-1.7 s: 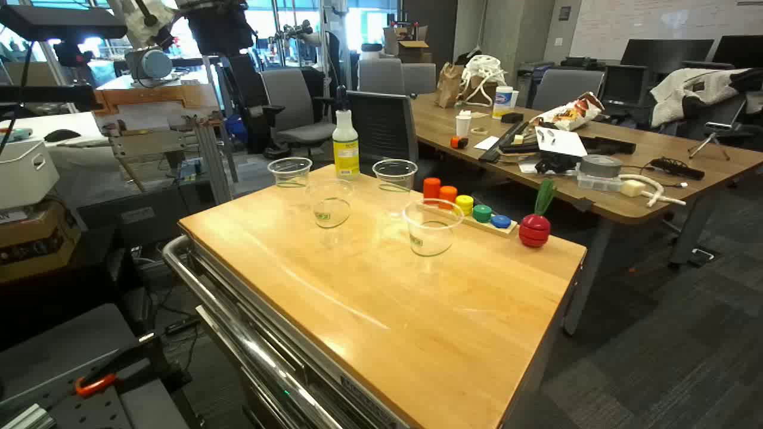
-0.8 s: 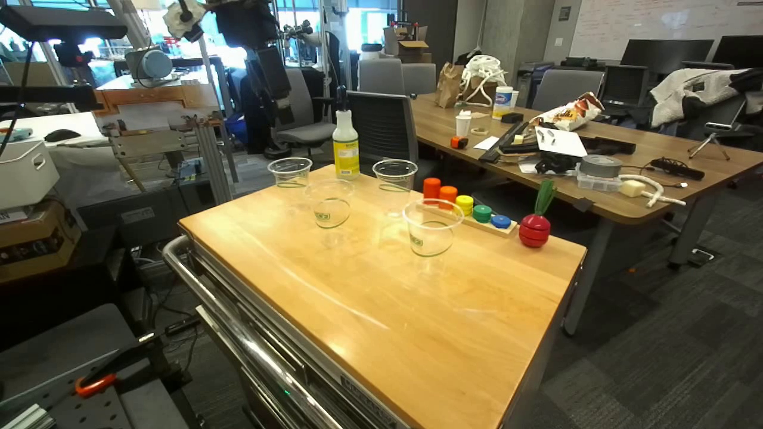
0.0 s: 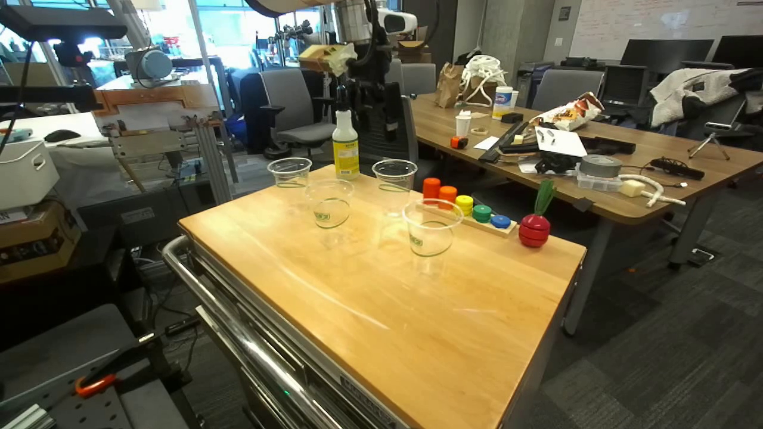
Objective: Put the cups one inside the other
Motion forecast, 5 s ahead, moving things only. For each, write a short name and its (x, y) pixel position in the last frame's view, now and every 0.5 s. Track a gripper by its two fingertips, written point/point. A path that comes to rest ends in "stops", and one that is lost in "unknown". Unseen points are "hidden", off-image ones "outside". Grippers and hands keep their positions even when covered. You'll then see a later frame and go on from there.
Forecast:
clear plastic cup: (395, 187) (395, 187) (395, 187) (395, 187) (399, 186) (402, 185) (404, 180) (395, 148) (385, 115) (374, 99) (349, 119)
gripper: (391, 143)/(367, 135) (411, 157)/(386, 149) (412, 165)/(385, 158) (401, 190)/(374, 179) (403, 190)/(384, 182) (401, 182)/(397, 181) (392, 181)/(390, 180) (368, 164)/(367, 162) (375, 114)/(375, 111) (367, 77)/(367, 75) (338, 107)/(338, 105)

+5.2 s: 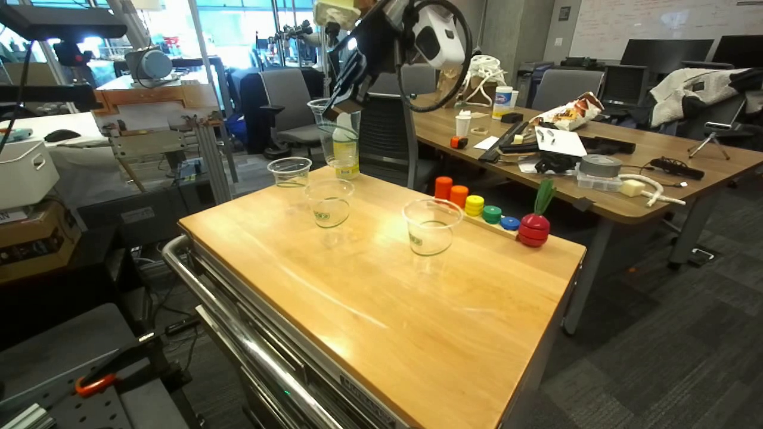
clear plastic cup: (336, 132) (322, 145) (309, 157) (311, 167) (313, 177) (317, 186) (324, 194) (329, 201) (330, 204) stops
gripper: (327, 121)/(328, 118) (310, 137)/(310, 134) (299, 147)/(299, 144) (306, 153)/(306, 150) (305, 168)/(305, 164) (312, 192)/(310, 181) (326, 203)/(316, 172) (333, 206)/(319, 171) (336, 212)/(321, 179) (351, 217)/(334, 189) (353, 214)/(344, 201)

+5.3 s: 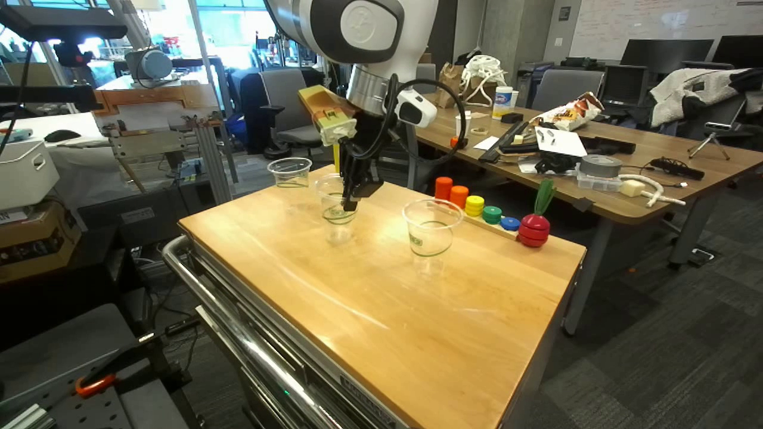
clear plastic cup: (337, 204) (344, 198) (371, 148) (390, 133) (397, 153) (404, 172) (416, 179) (418, 188) (422, 178) (426, 179) (425, 195)
clear plastic cup: (339, 210) (345, 203) (372, 153) (390, 137) (397, 157) (404, 177) (416, 184) (418, 192) (422, 183) (426, 184) (425, 200)
clear plastic cup: (432, 235) (432, 235) (432, 235) (432, 235) (432, 235) (431, 235) (419, 235) (421, 234) (425, 224) stops
gripper: (349, 212)/(346, 207) (349, 205)/(347, 202) (376, 142)/(375, 139) (400, 112)/(400, 109) (400, 140)/(401, 137) (396, 171)/(397, 167) (411, 177)/(412, 173) (411, 188)/(411, 184) (418, 181)/(419, 177) (424, 171)/(424, 168) (426, 189)/(425, 186)

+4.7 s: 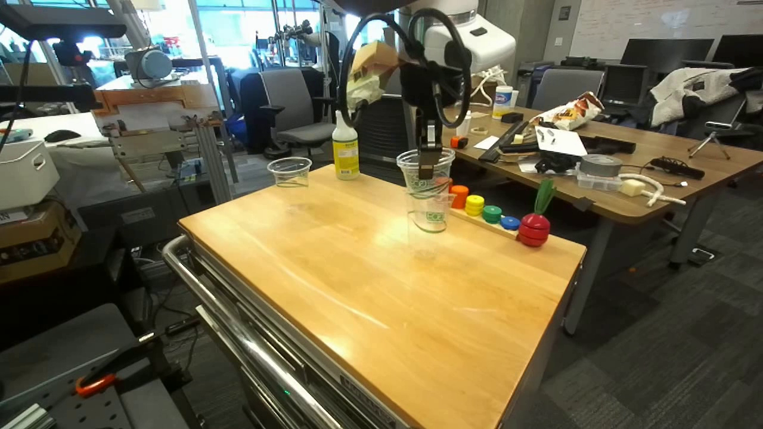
clear plastic cup: (427, 186) (425, 203) (426, 222) (424, 222) (421, 221) (411, 214) (402, 208) (387, 196) (348, 165) (309, 133) (280, 114)
clear plastic cup: (427, 191) (424, 207) (424, 225) (423, 225) (420, 224) (411, 218) (403, 211) (388, 200) (349, 168) (310, 136) (281, 118)
clear plastic cup: (428, 218) (427, 228) (424, 229) (423, 229) (420, 228) (412, 222) (404, 216) (390, 205) (350, 172) (311, 140) (281, 122)
gripper: (425, 180)/(425, 177) (424, 194)/(423, 191) (427, 204)/(424, 189) (434, 214)/(427, 184) (432, 231)/(424, 201) (425, 246)/(421, 226) (406, 239)/(406, 236) (391, 211)/(391, 209) (346, 128)/(346, 127) (297, 95)/(297, 94) (284, 127)/(283, 125)

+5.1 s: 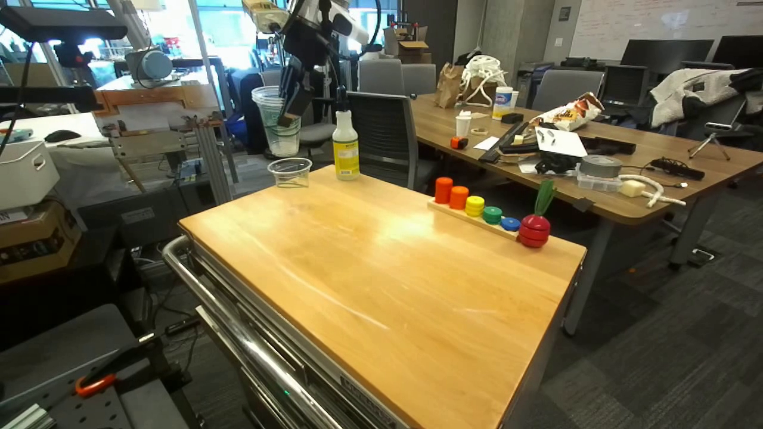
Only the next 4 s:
clear plastic cup: (280, 117) (283, 121) (284, 129) (288, 136) (291, 147) (296, 174) (296, 181) stops
clear plastic cup: (280, 120) (283, 124) (284, 132) (288, 140) (293, 150) (296, 177) (296, 183) stops
clear plastic cup: (281, 124) (284, 128) (285, 136) (289, 144) (294, 154) (296, 180) (296, 186) stops
gripper: (284, 129)/(283, 127) (287, 132)/(286, 131) (288, 140)/(287, 139) (298, 149)/(297, 147) (299, 153)/(297, 151) (302, 156)/(292, 147) (306, 154)/(290, 139) (309, 154)/(292, 139) (337, 129)/(321, 122)

